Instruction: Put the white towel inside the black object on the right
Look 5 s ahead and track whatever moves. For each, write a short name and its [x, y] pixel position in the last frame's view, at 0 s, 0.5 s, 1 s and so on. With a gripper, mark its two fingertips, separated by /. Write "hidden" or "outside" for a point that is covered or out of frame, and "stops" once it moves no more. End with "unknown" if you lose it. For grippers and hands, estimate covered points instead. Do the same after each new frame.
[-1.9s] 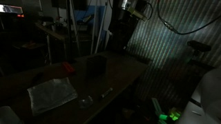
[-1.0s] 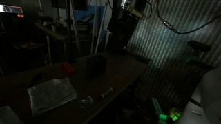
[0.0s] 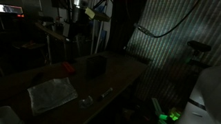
white towel: [52, 95] [52, 95] [52, 95] [52, 95] [52, 95] [56, 96] [63, 91] [67, 79] [77, 63] [89, 53] [95, 55]
crumpled clear plastic: [86, 102] [86, 102] [86, 102] [86, 102] [86, 102] [86, 102] [88, 103] [90, 103] stops
black robot gripper: [67, 48]/[84, 49] [52, 58]/[68, 56] [45, 75]/[59, 70] [47, 89]/[60, 81] [50, 93]/[56, 88] [56, 92]/[58, 91] [63, 86]/[65, 84] [66, 72]/[68, 70] [75, 56]/[78, 55] [88, 47]/[90, 46] [93, 50]/[95, 49]

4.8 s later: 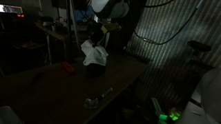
white towel: [95, 54] [95, 57] [96, 59] [96, 61] [94, 60] [94, 60] [95, 59] [95, 59] [94, 60] [94, 61] [93, 62]
black robot gripper: [93, 48]/[95, 47] [93, 53]/[95, 53] [93, 59]/[95, 59] [93, 64]/[95, 63] [91, 64]/[93, 63] [91, 56]/[95, 56] [92, 48]/[98, 48] [93, 53]/[96, 52] [93, 58]/[95, 57] [93, 61]/[95, 61] [93, 64]/[95, 63]

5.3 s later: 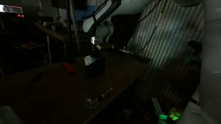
black robot gripper: [94, 64]/[96, 64] [93, 59]/[95, 59] [91, 53]/[93, 53] [86, 53]/[88, 53] [82, 58]/[84, 57] [81, 59]/[83, 58] [83, 60]/[85, 59] [85, 61]/[87, 60] [88, 58]/[90, 57] [92, 55]/[94, 55] [94, 57]/[96, 57]

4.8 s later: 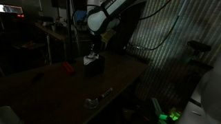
black robot gripper: [95, 55]/[97, 55] [93, 60]/[95, 59] [93, 65]/[95, 64] [93, 67]/[95, 66] [93, 63]/[95, 62] [91, 57]/[93, 56] [86, 56]/[88, 55] [81, 62]/[83, 61] [78, 68]/[80, 67] [78, 71]/[79, 70] [80, 70]/[82, 68]

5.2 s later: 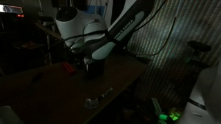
white towel: [93, 64] [93, 64] [94, 64] [95, 63] [96, 63] [97, 64] [96, 65] [98, 66] [99, 66] [97, 67] [95, 67]
black box: [94, 67] [95, 67] [95, 67] [96, 66] [97, 66] [97, 66] [97, 66] [99, 66] [100, 66] [98, 66] [96, 66]
black robot gripper: [81, 69]/[83, 68] [84, 68]/[85, 67] [85, 68]/[86, 66] [88, 63]/[90, 62] [92, 60]/[93, 59] [92, 62]/[94, 61] [90, 63]/[92, 62] [92, 63]/[94, 62] [95, 63]/[97, 63] [94, 65]/[96, 64] [92, 64]/[94, 64]

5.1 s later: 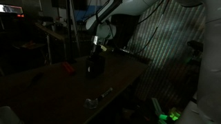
white towel: [95, 68] [94, 68] [94, 68] [94, 68] [94, 68] [94, 68] [94, 69] [93, 69] [92, 69] [92, 70] [92, 71]
black robot gripper: [92, 64]/[94, 64] [91, 61]/[93, 61] [93, 58]/[95, 58] [93, 59]/[95, 59] [93, 61]/[96, 61] [94, 63]/[96, 63] [94, 64]/[96, 64] [92, 65]/[94, 65] [91, 66]/[93, 66] [90, 66]/[92, 66] [91, 64]/[93, 64]

